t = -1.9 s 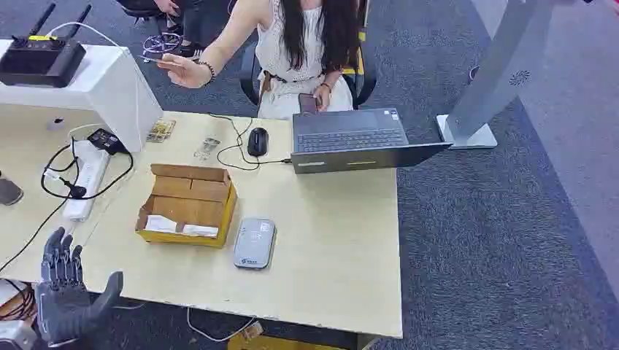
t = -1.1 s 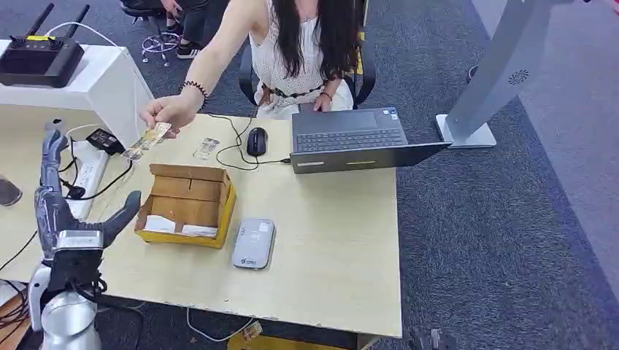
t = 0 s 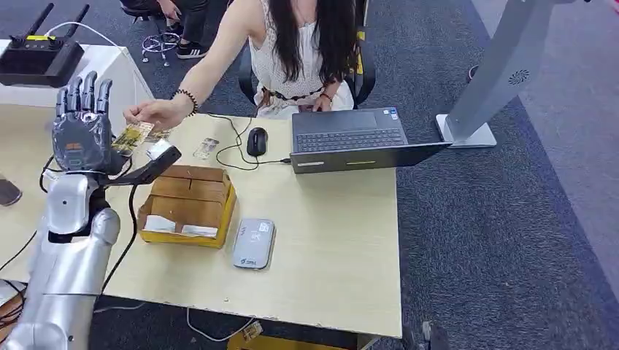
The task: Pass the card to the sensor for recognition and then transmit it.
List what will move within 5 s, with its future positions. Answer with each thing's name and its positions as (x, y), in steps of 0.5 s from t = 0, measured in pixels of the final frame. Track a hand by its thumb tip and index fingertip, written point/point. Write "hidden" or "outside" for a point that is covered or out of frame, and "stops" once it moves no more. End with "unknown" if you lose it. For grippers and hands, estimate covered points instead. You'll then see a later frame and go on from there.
yellow printed card: (132, 138) (123, 127) (122, 126) (128, 137) (167, 142) (216, 160) (233, 180) (241, 200) (249, 220) (252, 230) (215, 158)
dark smartphone: (307, 113) (307, 113) (307, 113) (307, 113) (310, 107) (313, 90) (326, 92) (341, 100) (356, 108) (354, 109) (343, 101)
left robot hand: (124, 153)/(108, 82) (122, 139)/(115, 106) (120, 133)/(116, 119) (125, 140)/(121, 125) (161, 146)/(158, 133) (210, 163)/(210, 150) (227, 182)/(228, 169) (235, 201)/(238, 187) (244, 220)/(248, 206) (247, 228)/(252, 214) (208, 160)/(209, 143)
human hand on the left: (137, 120)/(129, 120) (125, 110)/(107, 108) (124, 118)/(116, 122) (131, 66)/(126, 71) (229, 90)/(230, 95) (294, 90)/(296, 97) (318, 92)/(318, 100) (334, 98)/(331, 105) (350, 104)/(345, 110) (349, 103)/(343, 110) (319, 84)/(320, 97)
human hand on the right: (314, 106)/(319, 112) (314, 106)/(319, 112) (313, 106)/(319, 112) (313, 106)/(319, 112) (319, 102)/(320, 110) (322, 83)/(318, 94) (334, 85)/(332, 95) (349, 94)/(350, 102) (364, 102)/(368, 108) (364, 102)/(368, 108) (352, 96)/(352, 103)

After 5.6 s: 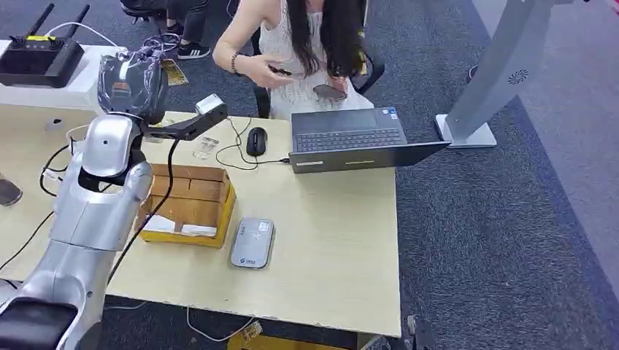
yellow printed card: (170, 73) (161, 75) (215, 84) (218, 97) (221, 110) (220, 135) (220, 140) stops
dark smartphone: (330, 92) (315, 77) (310, 82) (319, 88) (328, 94) (330, 104) (329, 108) (326, 109) (327, 112) hidden hidden
left robot hand: (161, 77)/(158, 59) (156, 80)/(152, 61) (167, 110)/(160, 51) (176, 127)/(161, 65) (184, 145)/(162, 79) (186, 150)/(162, 84) (188, 203)/(171, 140) (189, 280)/(183, 223) (189, 280)/(182, 222) (185, 272)/(176, 215) (180, 257)/(172, 202)
human hand on the left: (283, 60)/(292, 80) (168, 72)/(165, 84) (198, 91)/(210, 98) (205, 98)/(213, 105) (211, 105)/(215, 112) (217, 127)/(208, 129) (217, 130)/(212, 134) stops
human hand on the right: (338, 88)/(332, 98) (326, 73)/(321, 82) (322, 77)/(317, 88) (330, 85)/(326, 95) (339, 92)/(336, 102) (340, 99)/(340, 108) (339, 102)/(341, 110) (335, 104)/(338, 111) (336, 107)/(340, 112) (340, 110)/(344, 115) outside

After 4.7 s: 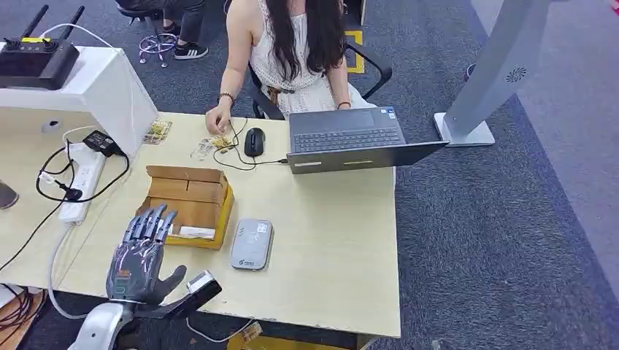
left robot hand: (183, 269)/(174, 213) (178, 248)/(170, 195) (166, 238)/(155, 187) (170, 239)/(159, 189) (179, 241)/(170, 189) (193, 246)/(186, 192) (195, 249)/(190, 196) (193, 255)/(190, 202) (192, 254)/(189, 209) (191, 252)/(188, 218) (188, 252)/(187, 222)

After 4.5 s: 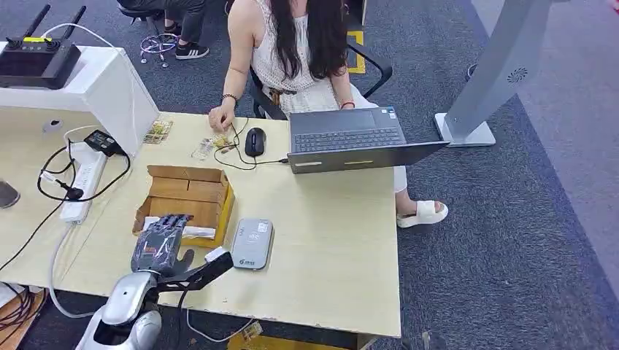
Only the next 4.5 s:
yellow printed card: (194, 229) (191, 234) (188, 238) (185, 243) (177, 224) (164, 186) (141, 122) (158, 98) (197, 113) (204, 141)
yellow cardboard box: (185, 208) (183, 214) (181, 220) (179, 226) (180, 228) (181, 228) (181, 228) (181, 228) (180, 229) (176, 231)
left robot hand: (191, 252)/(188, 218) (188, 252)/(187, 222) (186, 252)/(186, 227) (184, 251)/(186, 231) (177, 232)/(179, 212) (164, 194)/(165, 176) (142, 129)/(139, 109) (137, 102)/(125, 63) (141, 128)/(114, 67) (131, 216)/(73, 159)
human hand on the left: (224, 127)/(219, 131) (216, 125)/(211, 130) (208, 123)/(202, 128) (200, 122)/(194, 127) (205, 120)/(200, 125) (208, 119)/(203, 125) (169, 96)/(170, 115) (162, 90)/(160, 107) (189, 108)/(179, 112) (200, 131)/(187, 133)

